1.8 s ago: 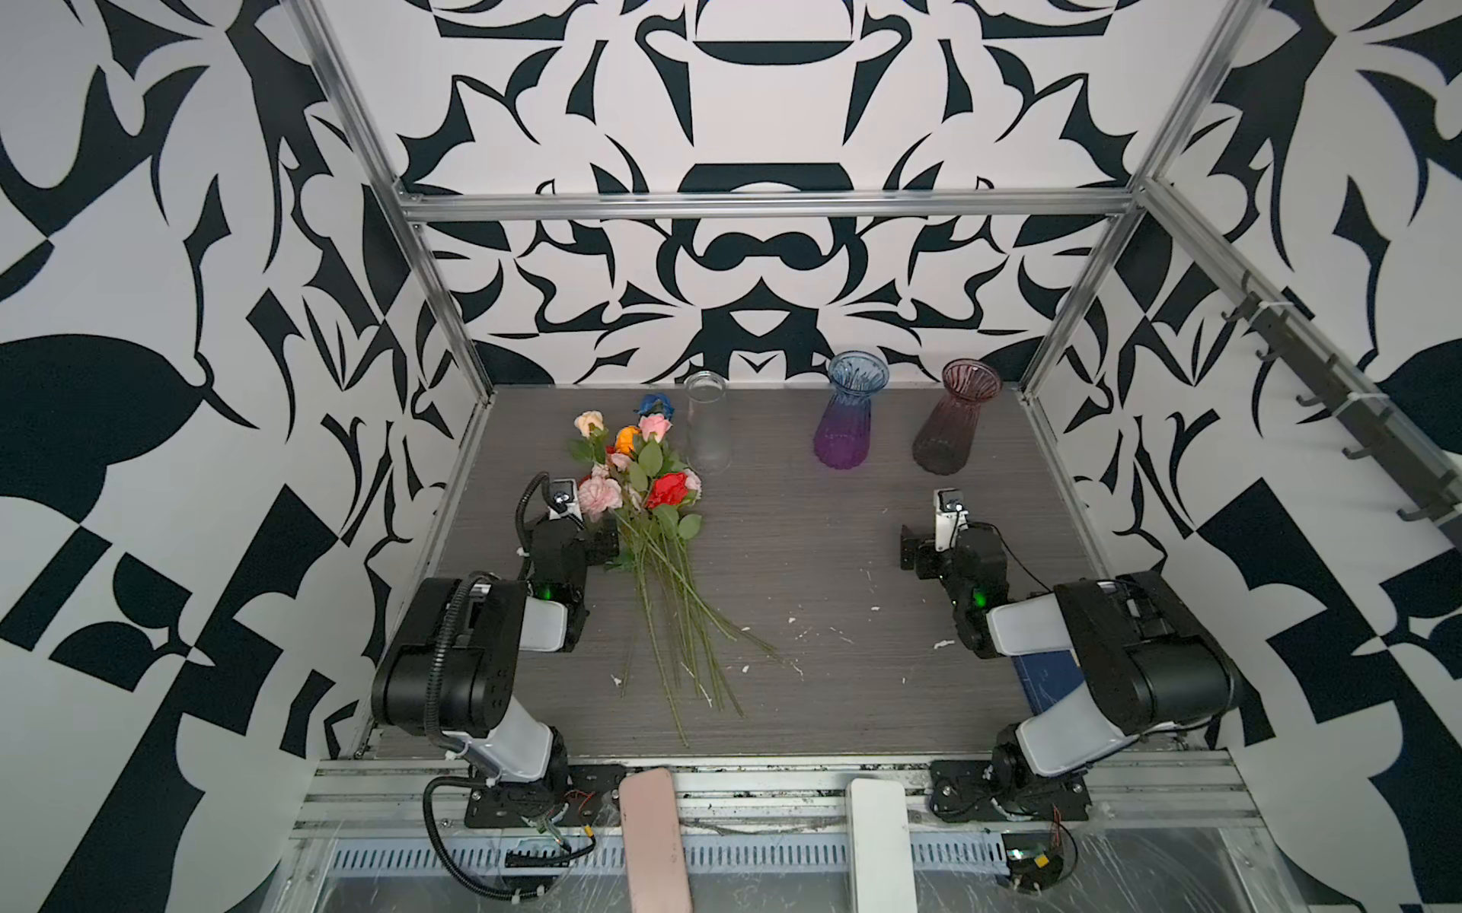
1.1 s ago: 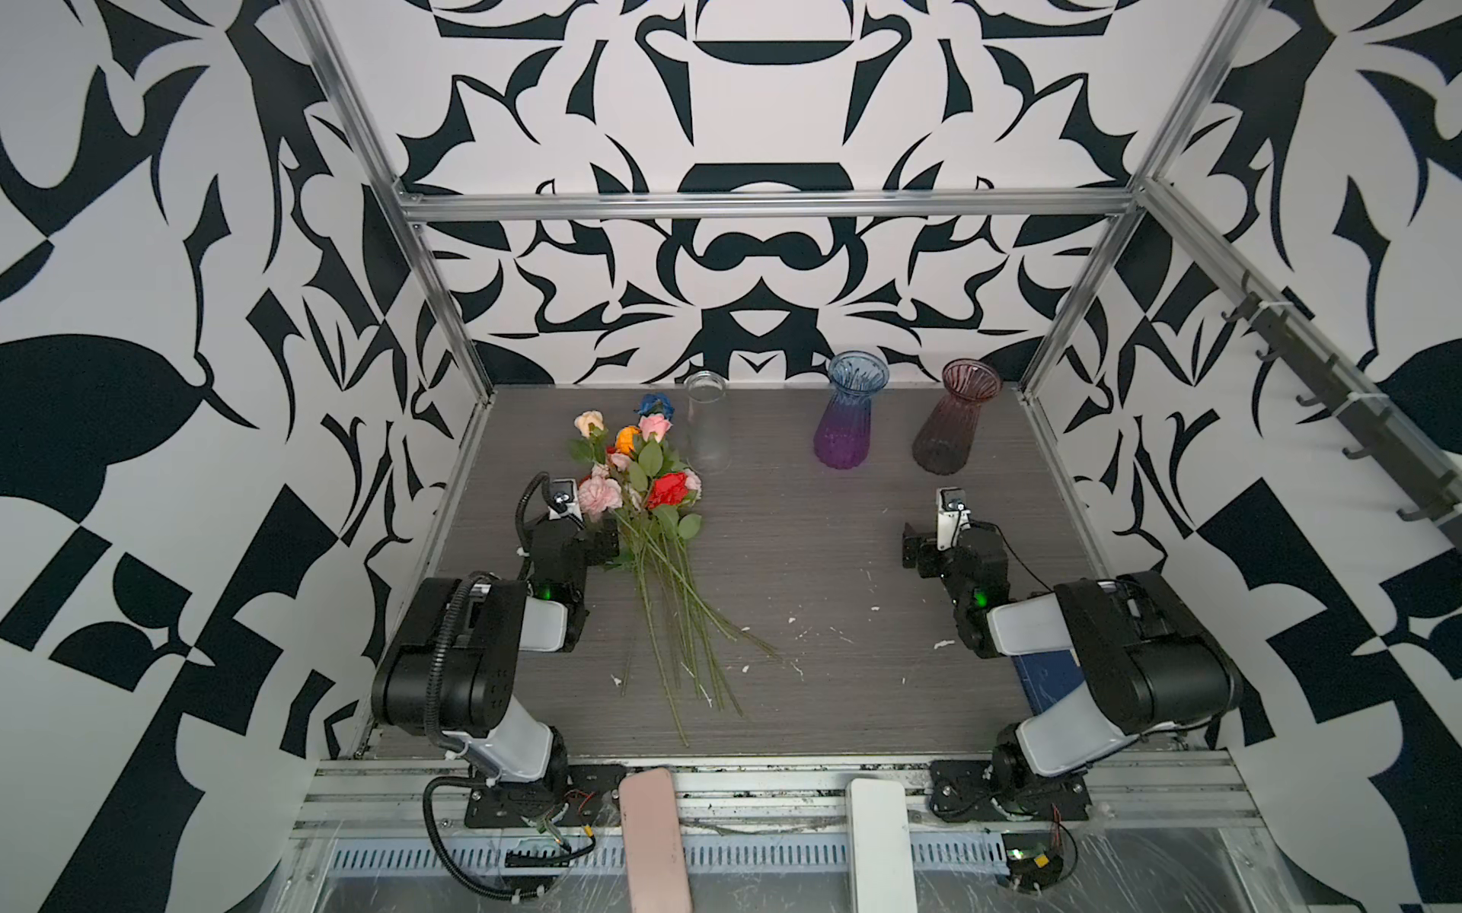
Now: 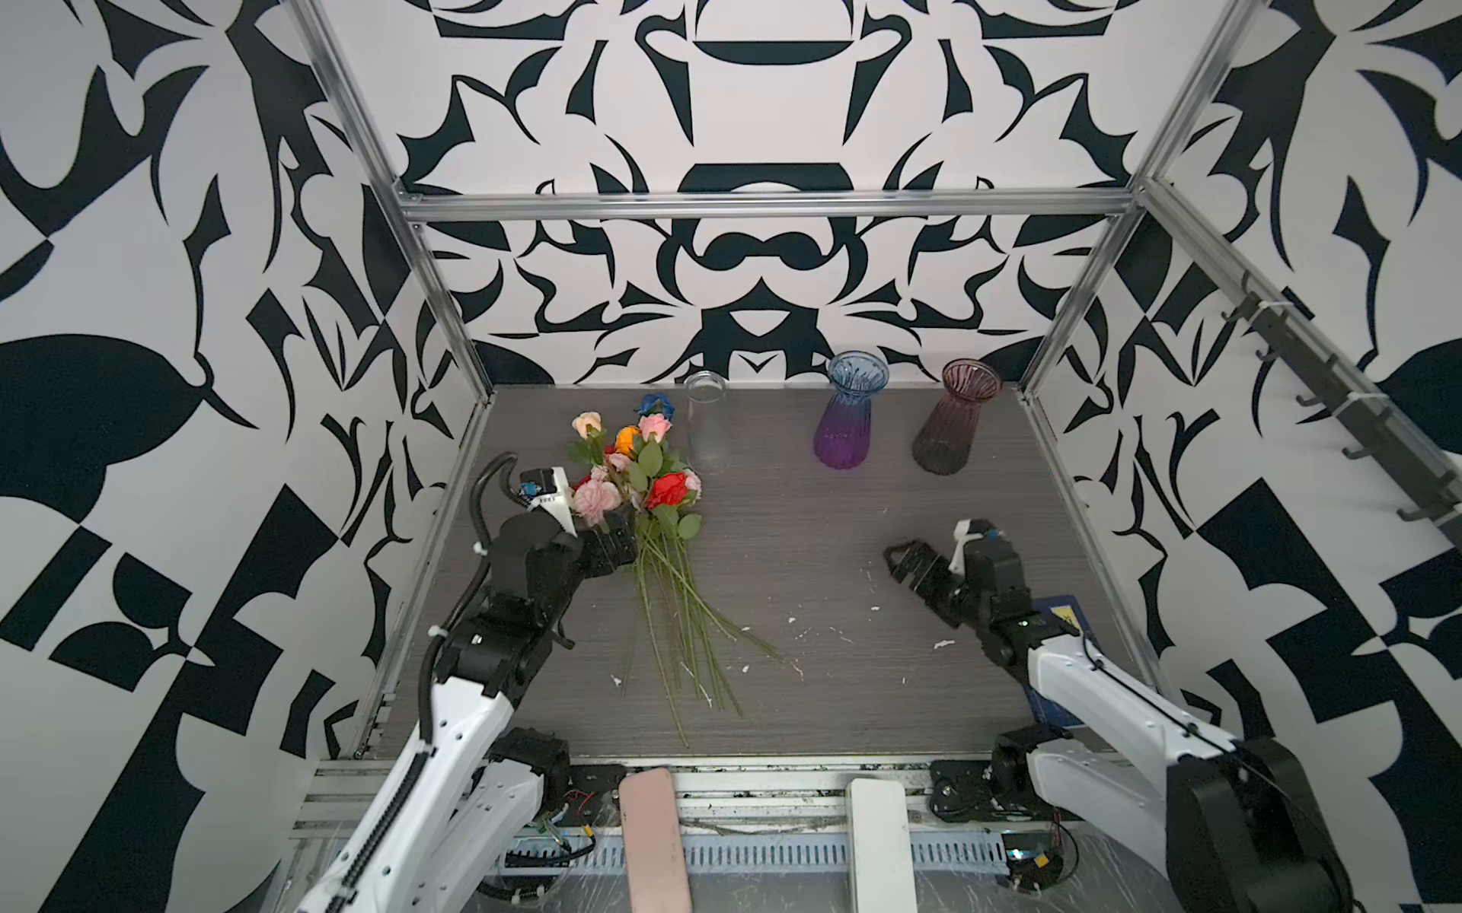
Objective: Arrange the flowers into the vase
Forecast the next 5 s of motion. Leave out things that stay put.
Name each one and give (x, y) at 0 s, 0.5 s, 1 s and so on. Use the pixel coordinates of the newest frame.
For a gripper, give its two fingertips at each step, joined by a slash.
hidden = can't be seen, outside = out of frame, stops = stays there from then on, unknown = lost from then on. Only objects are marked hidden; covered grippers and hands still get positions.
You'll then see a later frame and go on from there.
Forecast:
clear glass vase: (706, 420) (706, 420) (707, 420) (708, 420) (710, 420) (768, 527) (800, 566) (802, 550) stops
robot's left gripper: (571, 520)/(631, 508) (648, 463)/(699, 467) (681, 424)/(725, 444) (694, 386)/(735, 406) (711, 383)/(738, 399) (786, 476)/(807, 510) (816, 539)/(836, 581) (809, 504)/(836, 545) (779, 482)/(821, 536) (632, 555)/(688, 556) (621, 561)/(652, 550)
robot's right gripper: (887, 548)/(923, 579) (856, 570)/(892, 594) (846, 581)/(883, 605) (845, 579)/(881, 603) (844, 576)/(879, 600) (847, 577)/(883, 601) (859, 576)/(896, 600) (860, 580)/(898, 605) stops

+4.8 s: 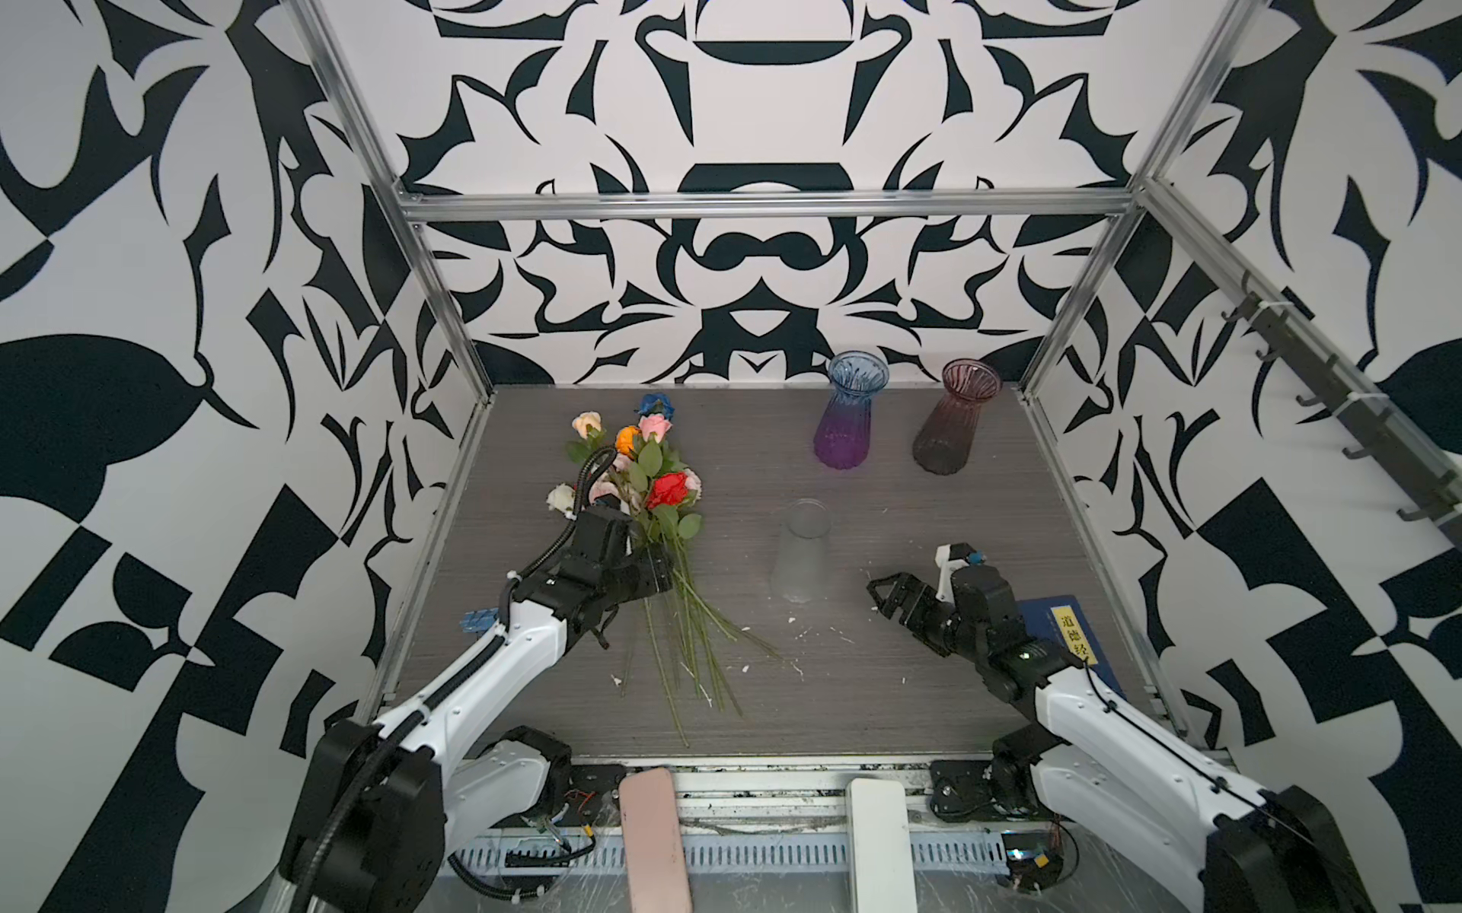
pink rose: (653, 518) (653, 518) (653, 518) (653, 518) (653, 518) (650, 522) (647, 526) (647, 527) (648, 523) (601, 419) (726, 326)
robot's left gripper: (631, 571)/(671, 561) (629, 547)/(647, 541) (639, 511)/(655, 507) (642, 513)/(655, 510) (637, 519)/(653, 516) (632, 513)/(646, 510) (638, 520)/(645, 519) (639, 522)/(643, 521) (644, 525)/(647, 524) (620, 457)/(621, 457) (742, 372)/(744, 373)

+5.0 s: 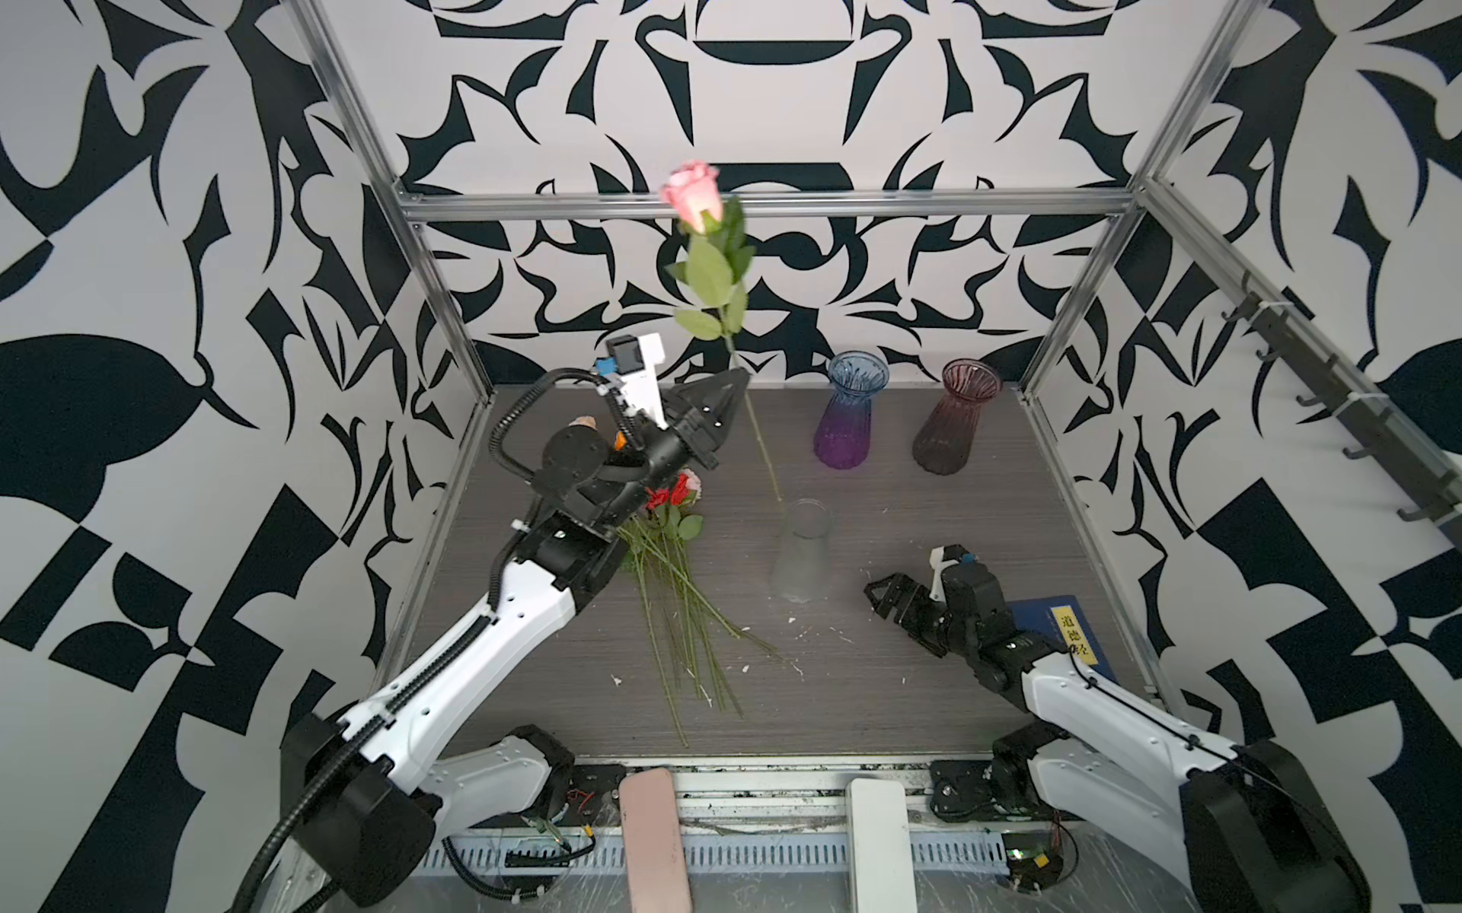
pink rose: (726, 326) (789, 319) (818, 386) (809, 469) (772, 463) stops
robot's left gripper: (742, 372)/(744, 373) (803, 369)/(804, 371) (814, 421)/(815, 424) (783, 453)/(822, 495) (718, 488)/(765, 529) (618, 555)/(680, 554) (608, 547)/(646, 532) (620, 532)/(631, 524) (636, 538)/(638, 535) (635, 530)/(639, 526) (645, 529)/(646, 528)

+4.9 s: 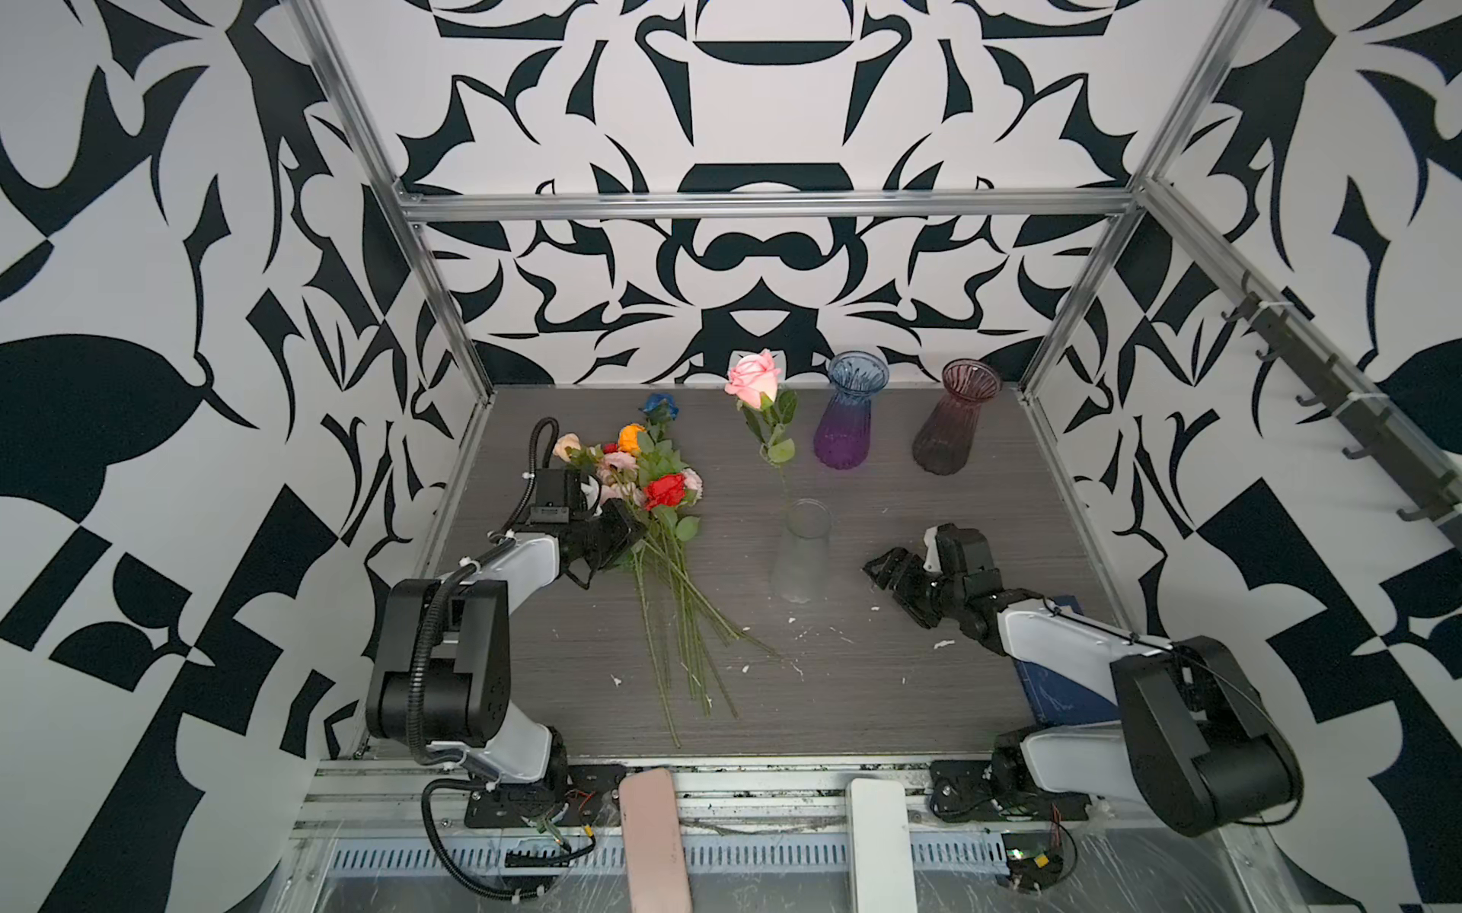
cream rose: (637, 534) (638, 534) (640, 532) (642, 532) (640, 532) (644, 515) (649, 518) (647, 522) (646, 525) (633, 530) (610, 488)
robot's left gripper: (644, 529)/(644, 528) (644, 536)/(651, 528) (645, 536)/(652, 528) (643, 537)/(651, 528) (638, 542)/(647, 532) (636, 513)/(637, 512) (634, 516)/(636, 514) (634, 526)/(644, 516) (643, 521)/(649, 512) (645, 528)/(649, 522) (619, 481)/(622, 477)

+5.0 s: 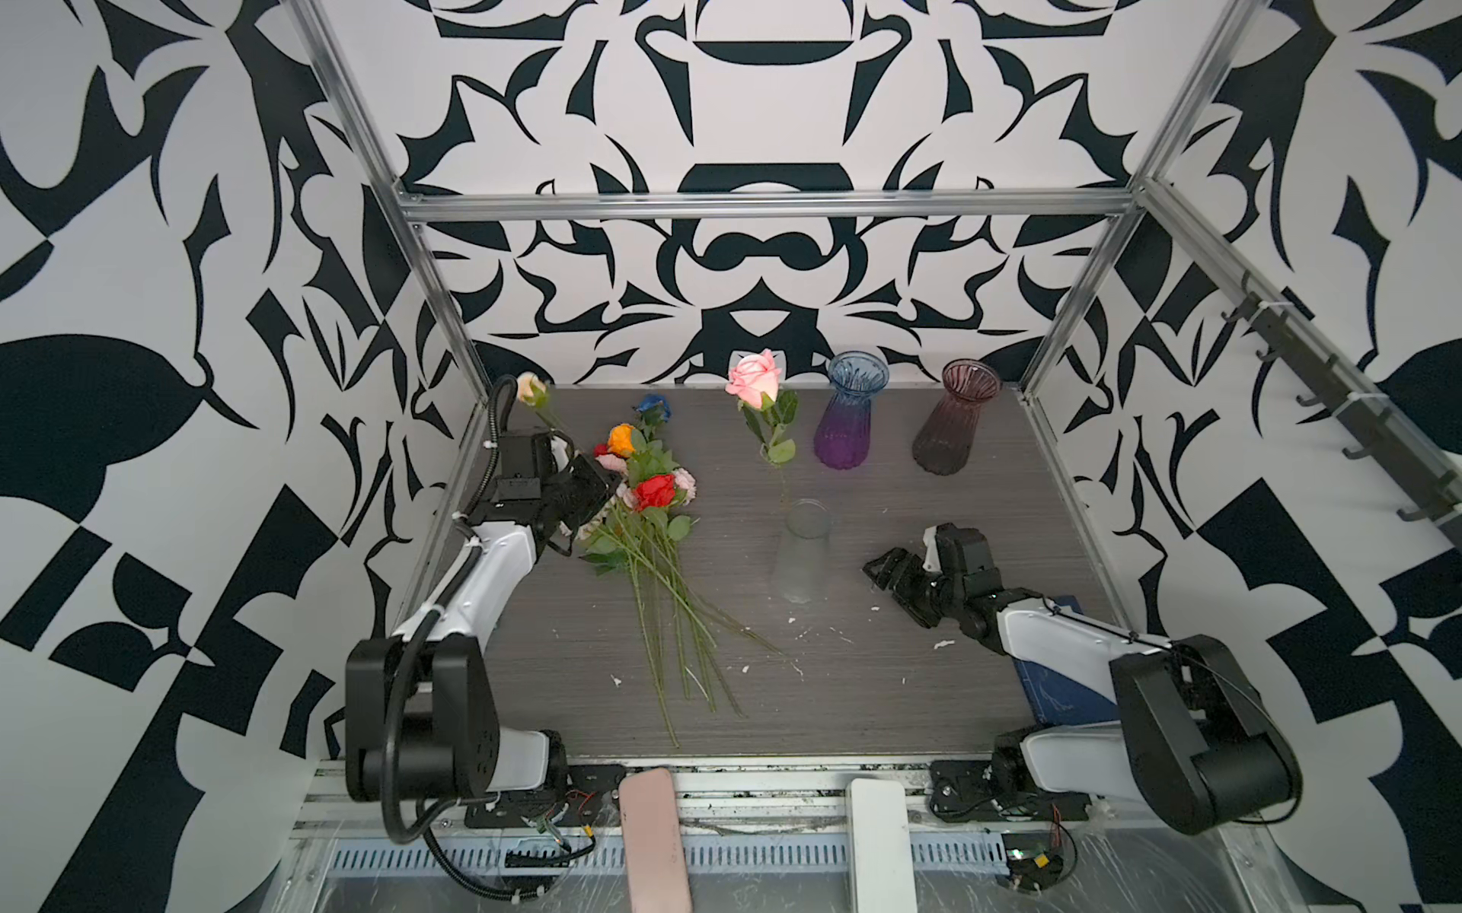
cream rose: (610, 488) (635, 361) (819, 317) (874, 347) (850, 449) stops
robot's left gripper: (619, 480)/(622, 477) (651, 400)/(653, 400) (845, 365)/(848, 368) (879, 398)/(881, 400) (848, 388)/(883, 418) (830, 372)/(870, 402) (681, 507)/(706, 515) (642, 609)/(663, 604) (638, 550)/(648, 544) (657, 527)/(665, 523) (645, 534)/(660, 527)
robot's right gripper: (865, 568)/(893, 593) (864, 568)/(891, 593) (863, 566)/(889, 592) (862, 566)/(889, 591) (862, 566)/(889, 591) (862, 567)/(889, 591) (867, 585)/(894, 609) (869, 607)/(898, 631) (876, 612)/(906, 636) stops

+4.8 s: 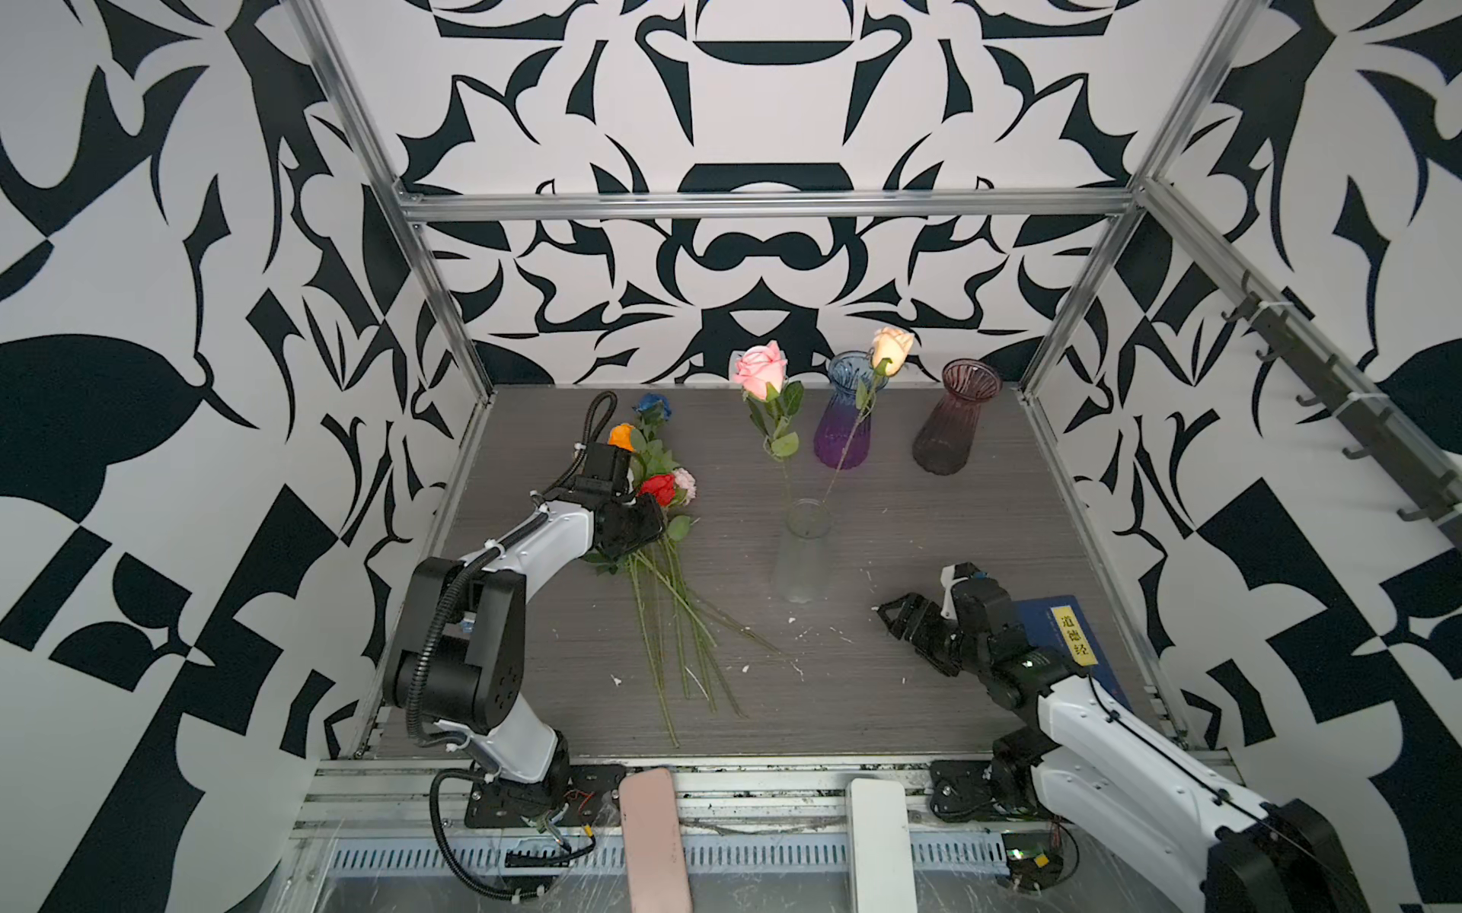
blue rose: (665, 536) (665, 536) (663, 536) (662, 536) (662, 536) (662, 536) (662, 536) (662, 538) (619, 477) (704, 332) (817, 347)
robot's left gripper: (651, 533)/(664, 527) (647, 540)/(659, 535) (651, 544)/(662, 539) (658, 537)/(659, 536) (633, 475)/(634, 475) (653, 533)/(663, 528) (657, 557)/(672, 550) (667, 562)/(668, 561) (625, 516)/(626, 515) (681, 451)/(682, 451) (846, 444)/(847, 445)

